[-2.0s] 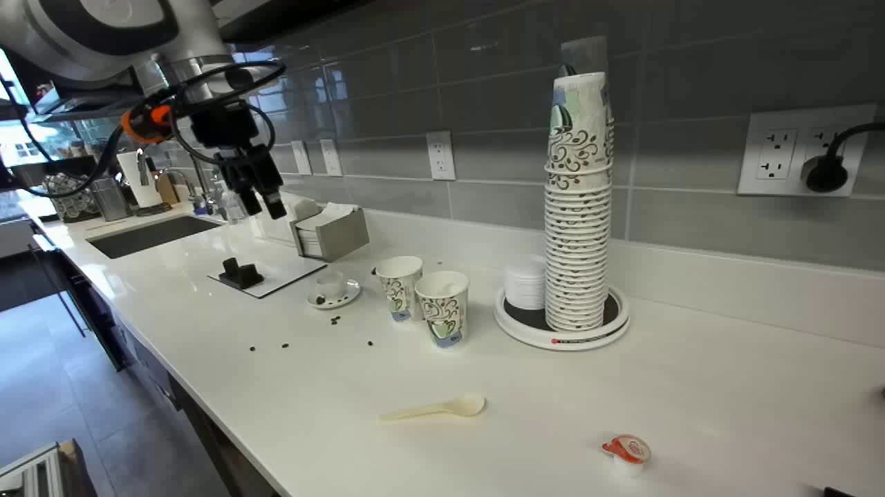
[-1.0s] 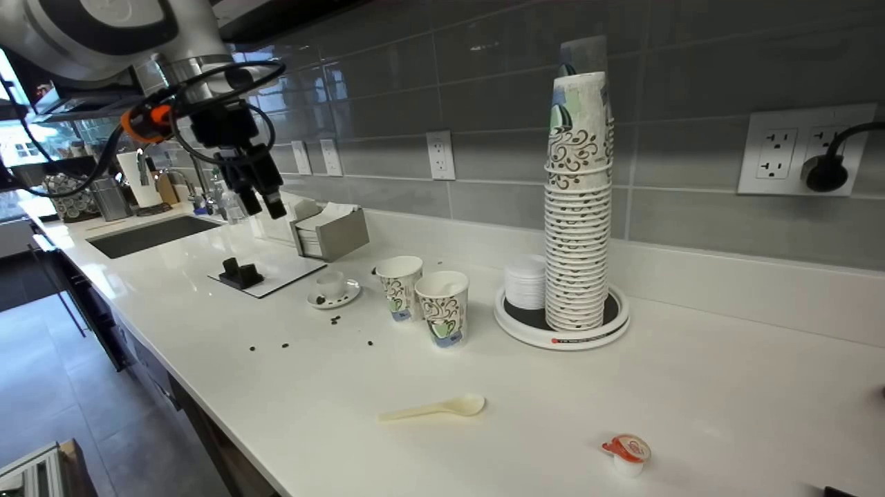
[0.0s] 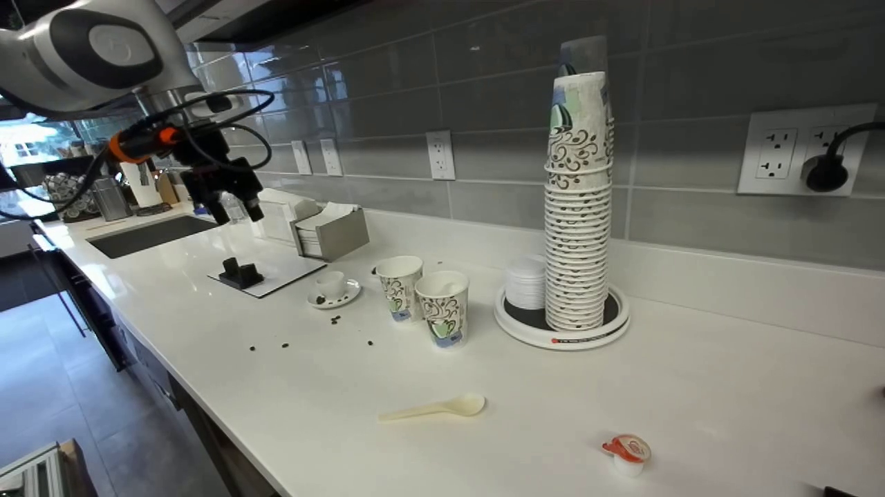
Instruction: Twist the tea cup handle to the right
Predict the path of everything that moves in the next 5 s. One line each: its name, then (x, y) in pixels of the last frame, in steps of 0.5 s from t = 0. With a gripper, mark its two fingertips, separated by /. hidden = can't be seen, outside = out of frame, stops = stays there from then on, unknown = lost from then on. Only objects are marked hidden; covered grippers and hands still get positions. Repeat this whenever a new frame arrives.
gripper: (259, 219)/(228, 222) (264, 207)/(227, 218) (305, 216)/(266, 228) (327, 238)/(308, 247) (329, 258)/(328, 258) (327, 261)/(327, 261) (327, 271)/(327, 271) (328, 279)/(327, 279) (326, 284)/(325, 284) stops

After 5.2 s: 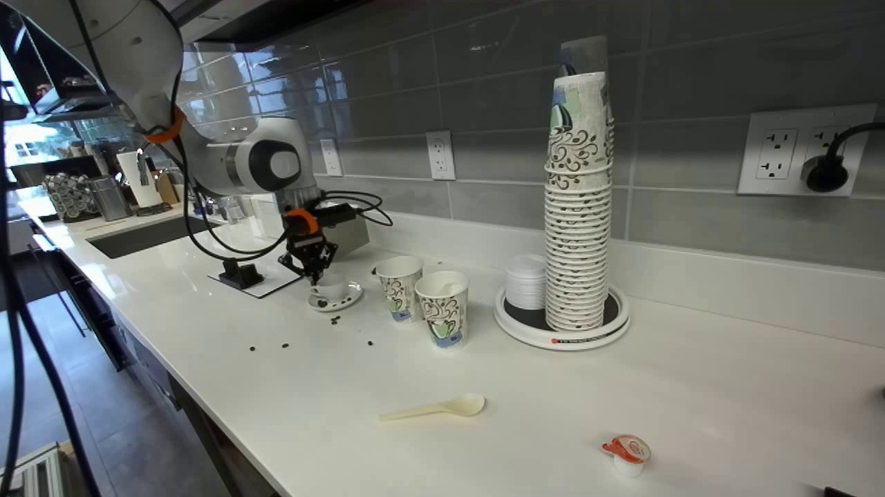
gripper: (318, 289)/(318, 289) (314, 296)/(314, 296) (309, 297)/(309, 297) (311, 299)/(311, 299) (318, 300)/(318, 300) (322, 301)/(322, 301) (330, 299)/(330, 299) (339, 297)/(339, 298) (340, 297)/(339, 298) (348, 264)/(337, 267) (355, 233)/(315, 232)

